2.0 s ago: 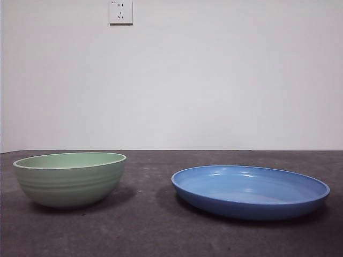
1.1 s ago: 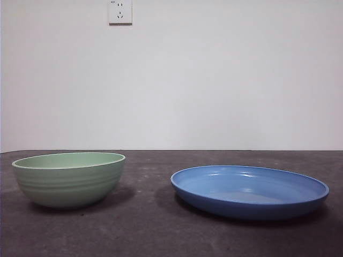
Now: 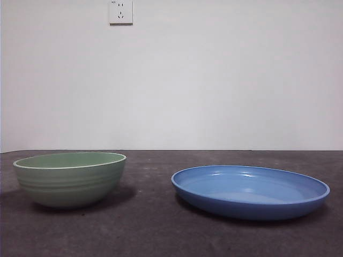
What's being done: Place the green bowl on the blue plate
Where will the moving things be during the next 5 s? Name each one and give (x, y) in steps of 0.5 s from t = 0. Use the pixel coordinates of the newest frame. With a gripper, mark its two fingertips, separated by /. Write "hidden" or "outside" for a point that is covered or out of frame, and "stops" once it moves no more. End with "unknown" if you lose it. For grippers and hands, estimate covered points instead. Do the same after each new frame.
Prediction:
green bowl: (70, 179) (70, 179) (70, 179) (70, 179) (70, 179) (70, 179) (66, 178) (118, 134) (200, 133) (247, 161) (248, 172)
left gripper: outside (61, 24)/(77, 2) (52, 38)/(73, 0) (23, 112)/(75, 79) (10, 163)/(71, 138) (19, 188)/(50, 175) (21, 188)/(32, 185) (78, 136)/(85, 135) (161, 135)/(166, 133) (202, 161)/(207, 158) (199, 169)/(216, 164)

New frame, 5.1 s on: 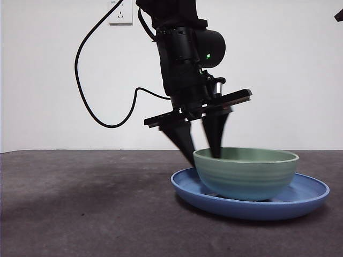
green bowl: (246, 173) (247, 174) (247, 174) (247, 174) (247, 174) (247, 174) (247, 174) (247, 174) (247, 172) (216, 153) (176, 145)
blue plate: (250, 192) (250, 192) (250, 192) (250, 192) (250, 192) (250, 192) (250, 192) (250, 192) (250, 190) (219, 169) (177, 161)
right gripper: outside outside outside outside outside (302, 75)/(342, 97) (300, 120)/(335, 140) (295, 156)/(324, 172) (299, 183)/(314, 190) (271, 169)/(277, 172) (229, 155)/(238, 160)

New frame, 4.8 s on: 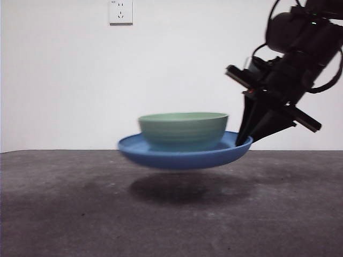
green bowl: (183, 134) (163, 164) (158, 171) stops
blue plate: (185, 149) (163, 182) (158, 189) stops
right gripper: (237, 145)/(242, 148) (213, 172)/(230, 180) (225, 114)/(261, 130) outside outside outside outside outside outside outside outside

